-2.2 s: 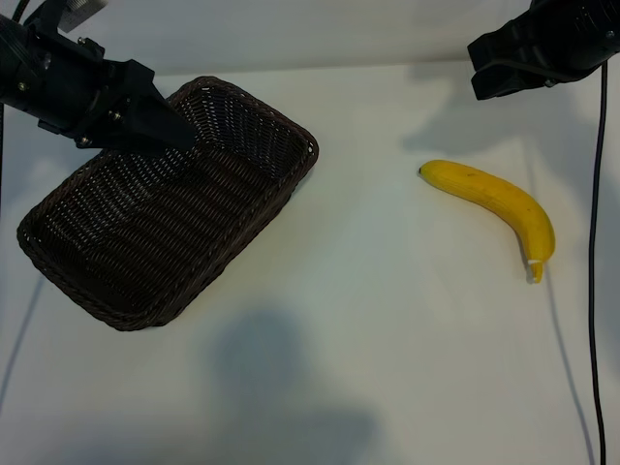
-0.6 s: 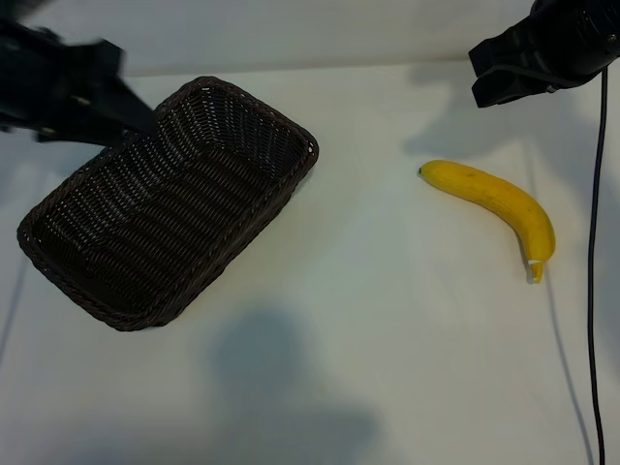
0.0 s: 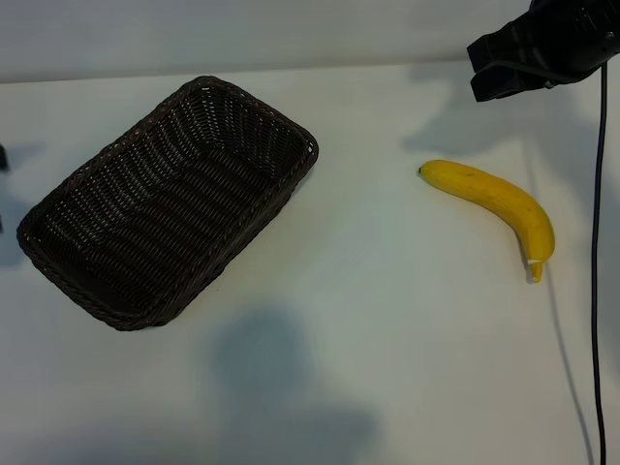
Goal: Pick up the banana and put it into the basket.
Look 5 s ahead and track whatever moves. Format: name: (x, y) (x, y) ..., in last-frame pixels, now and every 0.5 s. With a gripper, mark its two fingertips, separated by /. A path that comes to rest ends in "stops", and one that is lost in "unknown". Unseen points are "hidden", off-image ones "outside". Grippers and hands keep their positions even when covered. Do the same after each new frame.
dark brown wicker basket: (168, 203) (168, 203) (168, 203) (168, 203) (175, 216) (210, 215) (264, 188) (309, 184) (322, 190) (321, 192) (326, 188)
robot's left gripper: outside outside/(13, 238) outside/(37, 247) (28, 268)/(61, 244) (59, 291)/(75, 279) (43, 216)/(58, 210) (149, 188)/(162, 185) (206, 187)/(219, 185) (220, 194)/(232, 191) (219, 196)/(231, 194) (214, 179)/(240, 174)

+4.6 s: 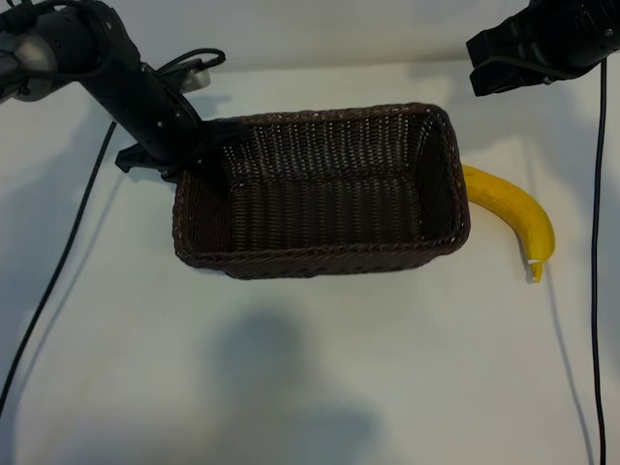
yellow banana: (499, 202) (495, 201) (495, 201) (496, 201) (496, 201) (496, 201) (496, 201) (496, 201) (496, 201) (494, 200) (529, 184)
robot's left gripper: (220, 193)/(232, 190) (209, 184)/(239, 177) (191, 169)/(224, 164) (164, 127)/(200, 124) (206, 172)/(234, 165) (206, 166)/(234, 160) (204, 157)/(232, 152) (206, 155)/(234, 149) (208, 154)/(236, 148) (209, 153)/(237, 146) (211, 151)/(238, 143)
robot's right gripper: (476, 85)/(493, 82) (476, 83)/(493, 80) (472, 76)/(489, 73) (472, 76)/(490, 74) (513, 120)/(549, 106) (529, 153)/(565, 137) (504, 191)/(536, 176) (493, 193)/(524, 180) (485, 208)/(520, 194) (482, 212)/(515, 198) (505, 204)/(531, 190)

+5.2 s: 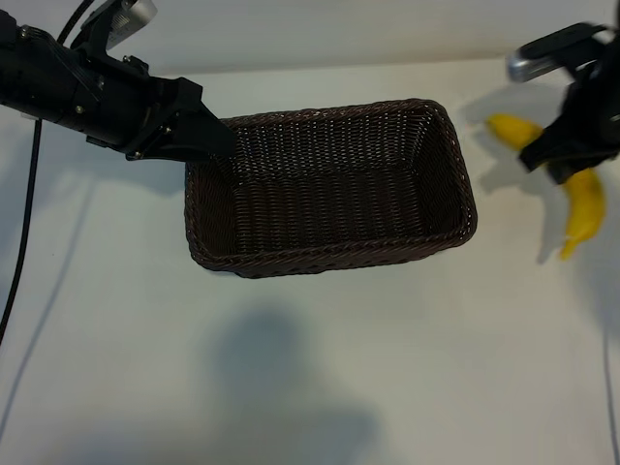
yellow banana: (560, 171) (499, 139) (412, 122) (368, 154) (366, 192) (369, 213) stops
robot's left gripper: (211, 152)/(239, 145) (214, 165)/(241, 158) (215, 170)/(241, 164) (216, 178)/(242, 172) (216, 178)/(242, 172) (216, 179)/(242, 174) (216, 179)/(242, 174) (212, 161)/(238, 156) (201, 184)/(227, 181) stops
robot's right gripper: (557, 177)/(587, 163) (499, 148)/(527, 142) (417, 135)/(445, 126) (358, 171)/(385, 162) (346, 157)/(385, 145) (378, 142)/(411, 126) (411, 110)/(446, 88) (476, 152)/(509, 134) (465, 154)/(496, 136) stops

